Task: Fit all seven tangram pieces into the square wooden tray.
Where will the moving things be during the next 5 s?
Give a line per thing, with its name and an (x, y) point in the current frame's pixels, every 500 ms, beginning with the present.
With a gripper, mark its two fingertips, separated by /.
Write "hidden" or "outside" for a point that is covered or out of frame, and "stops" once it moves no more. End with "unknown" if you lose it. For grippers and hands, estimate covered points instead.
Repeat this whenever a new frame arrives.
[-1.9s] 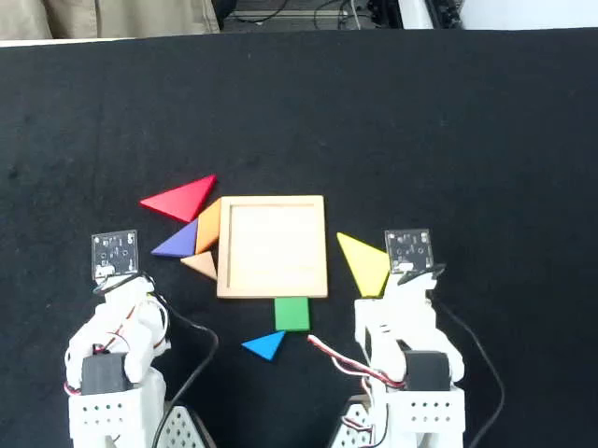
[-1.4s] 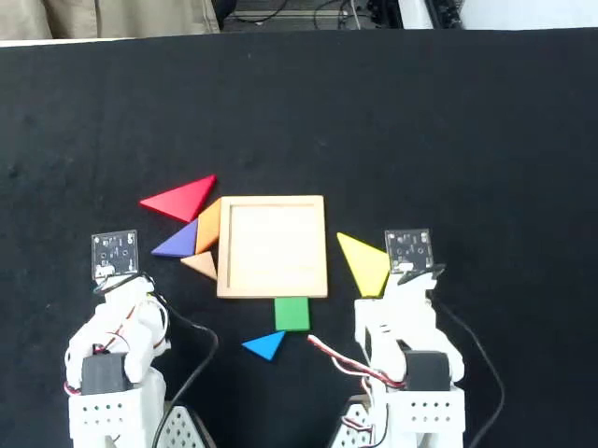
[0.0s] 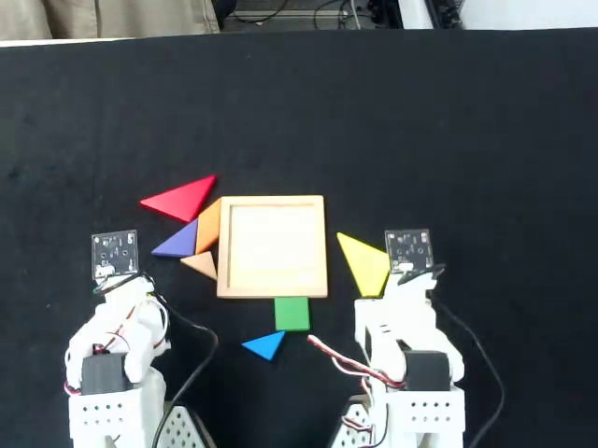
left gripper: (140, 313)/(151, 311) (140, 313)/(152, 311) (140, 301)/(166, 295) (130, 278)/(161, 267) (122, 258)/(157, 248) (106, 226)/(142, 220) (110, 218)/(144, 213) (132, 234)/(167, 229) (151, 247)/(186, 242) (157, 251)/(193, 241) (163, 256)/(199, 240)
right gripper: (389, 315)/(400, 315) (389, 315)/(400, 315) (381, 296)/(403, 297) (380, 282)/(408, 278) (389, 268)/(421, 258) (400, 225)/(432, 214) (394, 212)/(425, 202) (377, 230)/(408, 220) (362, 247)/(393, 237) (357, 258)/(389, 243) (352, 269)/(385, 250)

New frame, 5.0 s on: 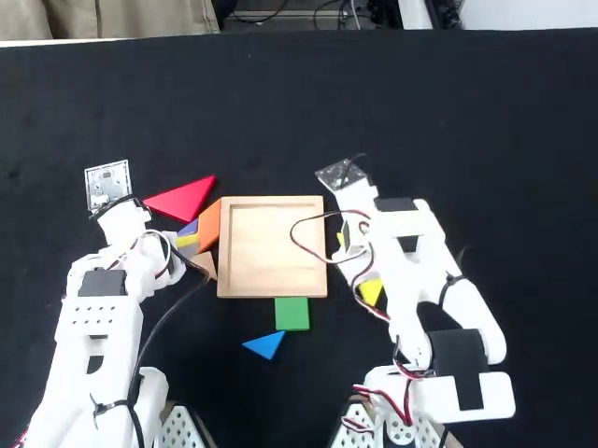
large yellow triangle: (367, 267) (367, 267) (368, 266) (369, 264) (370, 263) (309, 244) (273, 247) (269, 260) (270, 265) stops
left gripper: (163, 256)/(199, 240) (163, 256)/(199, 240) (163, 256)/(199, 241) (163, 257)/(199, 242) (163, 258)/(199, 243) (154, 258)/(185, 237) (146, 258)/(172, 231) (143, 258)/(166, 228) stops
right gripper: (352, 269)/(385, 250) (352, 271)/(383, 250) (353, 271)/(382, 250) (355, 270)/(381, 249) (357, 268)/(380, 247) (304, 258)/(315, 229) (273, 265)/(277, 230) (268, 276)/(271, 239) (268, 284)/(271, 242) (270, 250)/(277, 228) (269, 240)/(278, 227)

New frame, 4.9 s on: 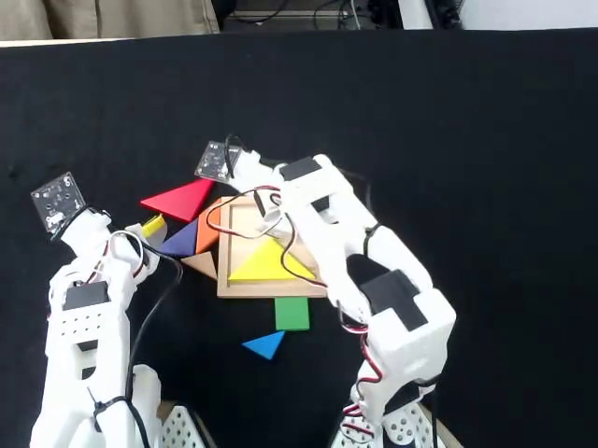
large yellow triangle: (272, 266) (271, 273) (271, 280) stops
left gripper: (143, 258)/(166, 228) (143, 258)/(166, 228) (143, 258)/(166, 228) (147, 258)/(171, 228) (147, 258)/(171, 228) (148, 258)/(173, 228) (151, 259)/(176, 229) (127, 267)/(151, 237) (101, 281)/(124, 251) (93, 291)/(114, 261) (93, 291)/(114, 261)
right gripper: (270, 237)/(279, 224) (264, 250)/(274, 237) (266, 257)/(276, 243) (268, 246)/(278, 232) (267, 259)/(276, 245) (278, 292)/(284, 275) (283, 333)/(284, 310) (277, 359)/(271, 332) (273, 365)/(264, 338) (271, 363)/(263, 338) (267, 362)/(260, 337)

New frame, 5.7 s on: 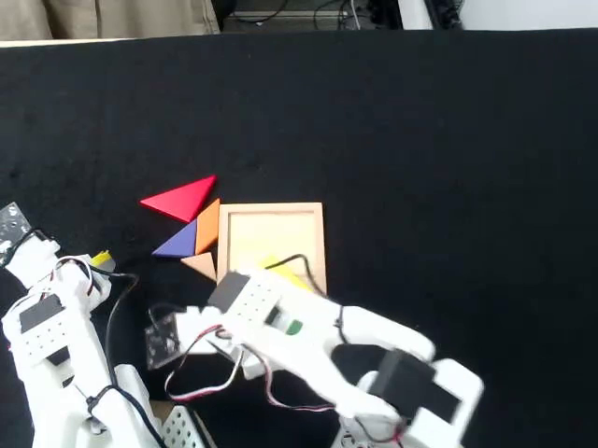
small blue triangle: hidden hidden hidden hidden hidden hidden hidden hidden (308, 282) (355, 233) hidden
left gripper: (93, 291)/(114, 261) (93, 291)/(114, 261) (93, 291)/(114, 261) (93, 291)/(114, 261) (93, 290)/(116, 261) (93, 290)/(116, 260) (93, 290)/(116, 260) (93, 290)/(116, 260) (94, 290)/(117, 260) (98, 288)/(122, 260) (120, 271)/(151, 251)
right gripper: (263, 360)/(257, 337) (266, 359)/(261, 337) (269, 358)/(265, 336) (272, 357)/(269, 336) (273, 357)/(271, 338) (274, 357)/(271, 338) (268, 357)/(266, 339) (262, 358)/(259, 340) (312, 292)/(318, 275) (349, 240)/(362, 227) (340, 229)/(357, 220)

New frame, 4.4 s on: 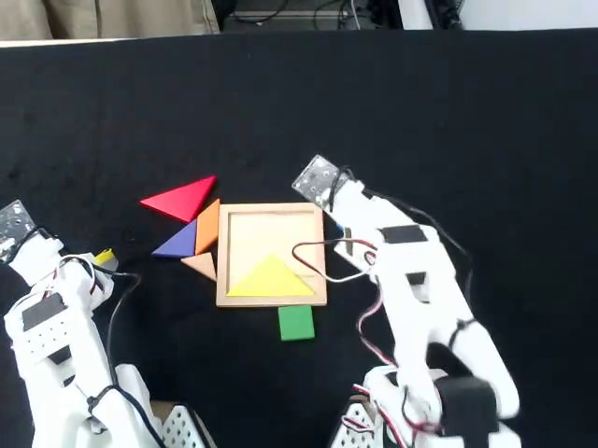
large red triangle: (182, 199) (182, 199) (182, 199) (182, 199) (182, 197) (180, 194) (176, 186) (166, 175) (158, 165) (158, 166) (168, 172)
left gripper: (95, 290)/(118, 260) (109, 281)/(138, 257) (163, 232)/(201, 230) (168, 202)/(194, 229) (170, 194)/(194, 225) (171, 187)/(194, 219) (169, 179)/(194, 209) (161, 157)/(188, 178) (150, 138)/(180, 149) (141, 147)/(161, 151) (146, 162)/(156, 168)
right gripper: (352, 243)/(364, 230) (336, 229)/(352, 218) (356, 229)/(377, 226) stops

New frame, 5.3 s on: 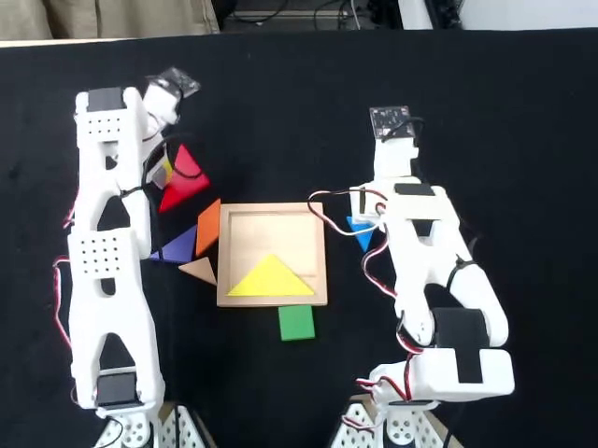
large red triangle: (183, 180) (183, 180) (181, 181) (179, 181) (180, 181) (180, 181) (179, 181) (177, 195) stops
left gripper: (157, 175)/(167, 185) (161, 151)/(188, 156) (169, 172)/(215, 182) (167, 177)/(213, 187) (167, 176)/(215, 183) (167, 175)/(215, 182) (167, 175)/(214, 184) (171, 175)/(201, 181) (168, 181)/(198, 200) (168, 184)/(193, 211) (169, 184)/(189, 215)

